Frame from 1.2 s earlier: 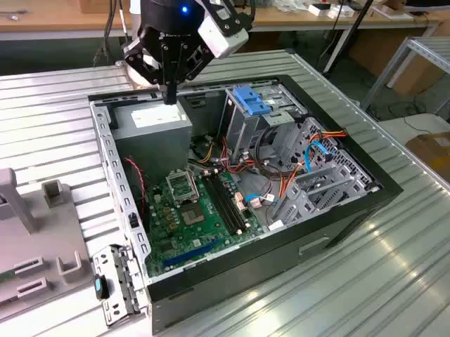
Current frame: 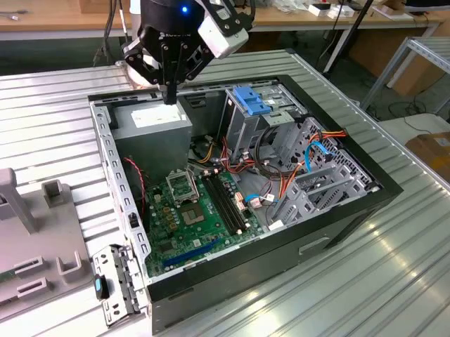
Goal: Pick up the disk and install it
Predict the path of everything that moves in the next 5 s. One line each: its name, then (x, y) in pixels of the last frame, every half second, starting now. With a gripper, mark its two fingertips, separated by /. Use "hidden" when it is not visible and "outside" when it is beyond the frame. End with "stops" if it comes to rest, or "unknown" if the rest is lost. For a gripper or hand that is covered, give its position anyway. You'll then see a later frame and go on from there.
gripper: (170, 102)/(170, 102) (167, 102)/(166, 102) (162, 104)/(161, 104) (162, 104)/(161, 104) (158, 104)/(158, 104) (152, 105)/(152, 105) (139, 108)/(139, 108) (122, 111)/(122, 111) (115, 112)/(114, 112) (102, 115)/(101, 115) (89, 117)/(88, 117)

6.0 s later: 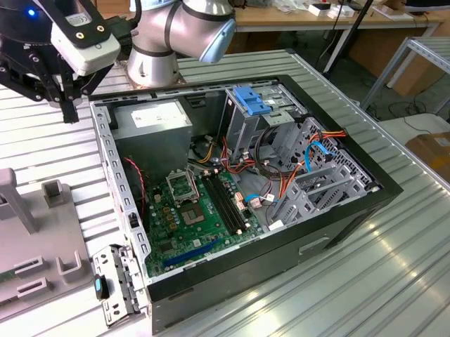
gripper: (74, 120)/(73, 120) (65, 121)/(65, 121) (55, 123)/(55, 123) (47, 124)/(47, 124) (40, 126)/(40, 126) (31, 128)/(30, 128) (24, 129)/(24, 129) (18, 130)/(17, 130) (11, 131)/(11, 131) (5, 132)/(4, 132) (4, 132)/(4, 133)

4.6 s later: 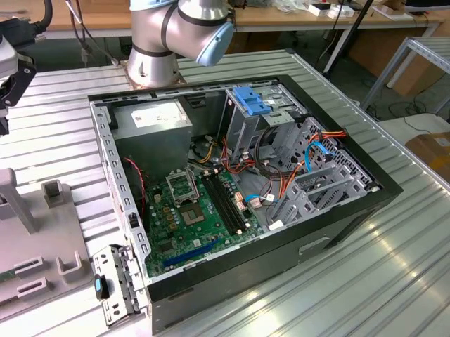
gripper: (4, 132)/(4, 132) (4, 132)/(4, 133) (4, 132)/(4, 133) (3, 133)/(2, 133) (1, 133)/outside outside outside outside outside outside outside

